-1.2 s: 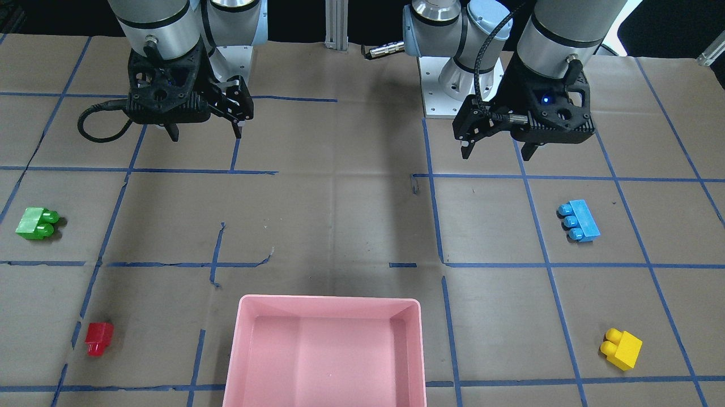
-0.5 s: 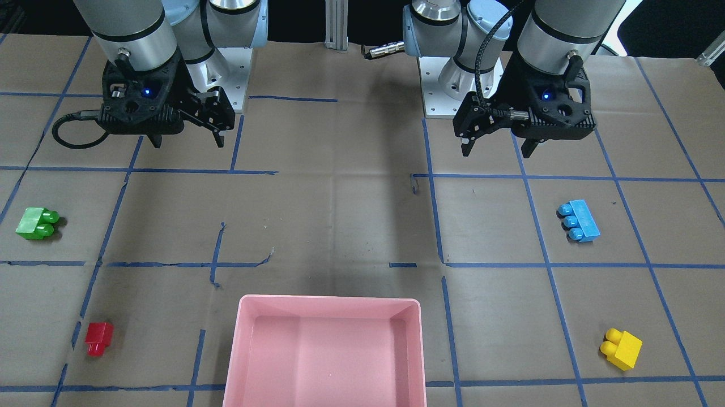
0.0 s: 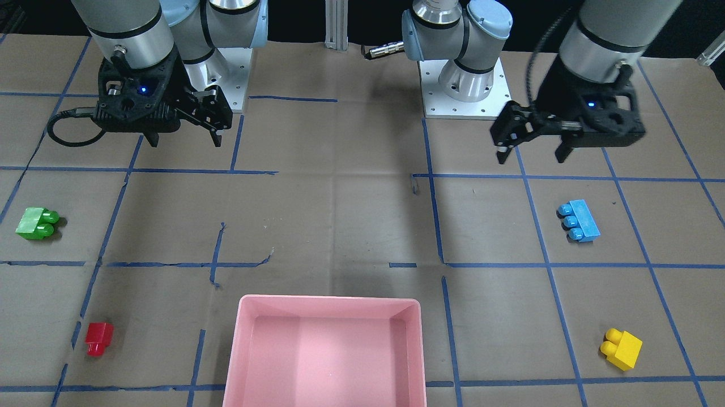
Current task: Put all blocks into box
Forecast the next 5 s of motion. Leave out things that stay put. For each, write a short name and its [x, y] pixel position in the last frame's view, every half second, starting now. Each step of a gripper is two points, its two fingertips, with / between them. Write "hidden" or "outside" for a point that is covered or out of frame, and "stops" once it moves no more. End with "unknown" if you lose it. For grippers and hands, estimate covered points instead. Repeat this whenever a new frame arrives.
blue block: [579, 220] [579, 220] [579, 220] [579, 220] [579, 220] [579, 220] [579, 220] [579, 220] [594, 220] [617, 220] [640, 219]
robot's left gripper: [555, 161]/[502, 162] [661, 165]/[612, 168] [684, 173]/[640, 176] [649, 194]/[609, 197] [623, 205]/[587, 209] [606, 215]/[572, 220] [599, 222]/[567, 226] [593, 224]/[563, 227] [588, 226]/[567, 228] [608, 226]/[586, 229] [649, 226]/[621, 227]
robot's right gripper: [218, 144]/[161, 144] [215, 147]/[158, 146] [215, 147]/[157, 146] [214, 148]/[156, 147] [171, 150]/[111, 151] [64, 149]/outside outside [25, 206]/outside [35, 223]/outside [49, 224]/[5, 224] [58, 225]/[15, 224]

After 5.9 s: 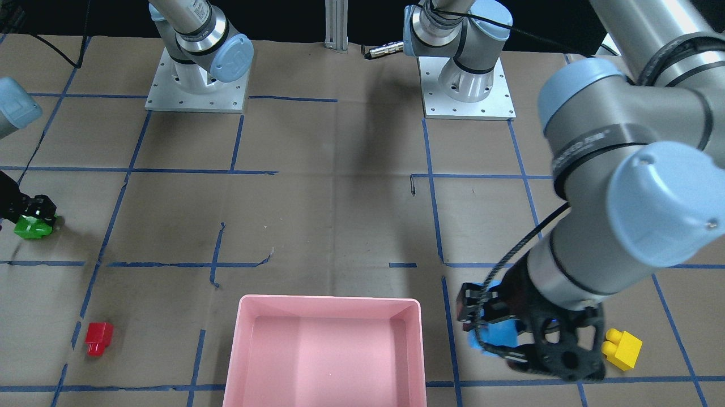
blue block: [493, 324] [391, 367] [363, 379] stops
green block: [35, 223] [12, 216] [7, 218] [79, 233] [202, 281] [285, 320] [324, 343] [334, 346] [333, 341] stops
robot's left gripper: [502, 330]/[463, 324] [400, 365]/[365, 358] [389, 374]/[351, 368] [424, 369]/[366, 364] [535, 339]/[471, 335] [671, 317]/[610, 303] outside/[674, 295] [705, 355]/[656, 325] [671, 372]/[627, 344] [651, 364]/[610, 337] [633, 353]/[596, 328]
robot's right gripper: [51, 222]/[22, 221] [25, 213]/outside [7, 214]/outside [99, 226]/[64, 239] [234, 255]/[204, 275] [315, 313]/[287, 337] [347, 340]/[320, 367] [338, 324]/[297, 364] [200, 282]/[142, 308] [90, 270]/[33, 279] [108, 299]/[60, 300]

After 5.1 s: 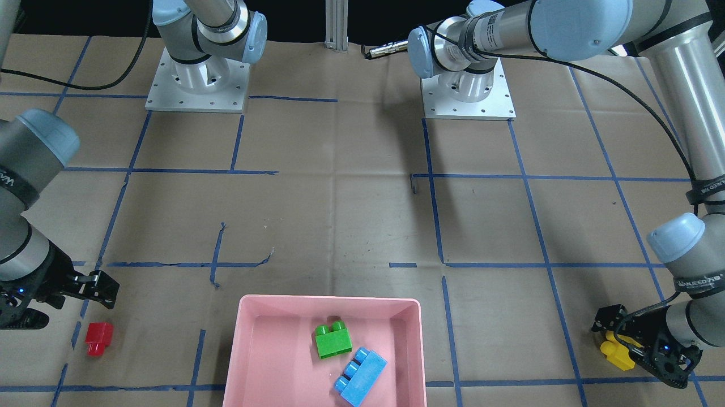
yellow block: [621, 348] [618, 349] [600, 359] [582, 368] [553, 377] [463, 382] [378, 386] [362, 383] [346, 379] stops
red block: [99, 338] [99, 338] [94, 338] [89, 338] [85, 337] [82, 331] [85, 328] [164, 353] [243, 379] [268, 381] [293, 381]
robot's left gripper: [632, 352]/[596, 327] [626, 350]/[601, 332] [663, 357]/[633, 338] [677, 353]/[639, 335] [545, 372]/[506, 365] [409, 373]/[374, 374] [395, 368]/[352, 370] [442, 344]/[385, 346] [531, 260]/[473, 257] [524, 180]/[469, 175] [527, 165]/[472, 163]
robot's right gripper: [111, 303]/[63, 303] [126, 323]/[83, 323] [127, 328]/[85, 328] [121, 328]/[95, 328] [97, 325]/[79, 325] [87, 315]/[68, 315] [102, 313]/[81, 316] [149, 326]/[126, 333] [252, 360]/[231, 370] [321, 366]/[292, 381] [319, 342]/[267, 368]

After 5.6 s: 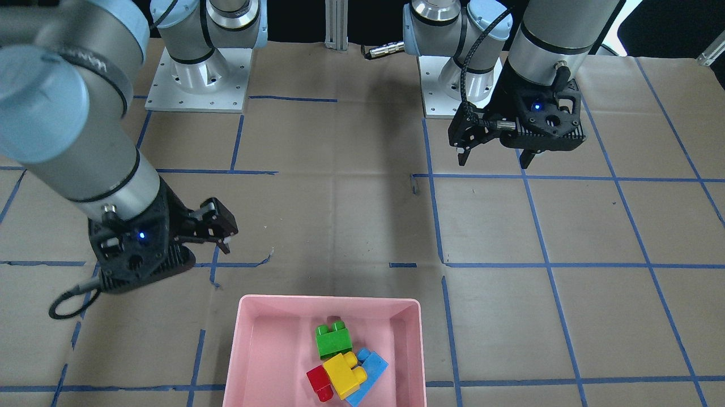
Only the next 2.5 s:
robot's right gripper: [228, 251]/[167, 272] [209, 154]/[146, 159] [223, 134]/[168, 136] [223, 134]/[169, 135] [217, 134]/[163, 134] [215, 135]/[161, 134]

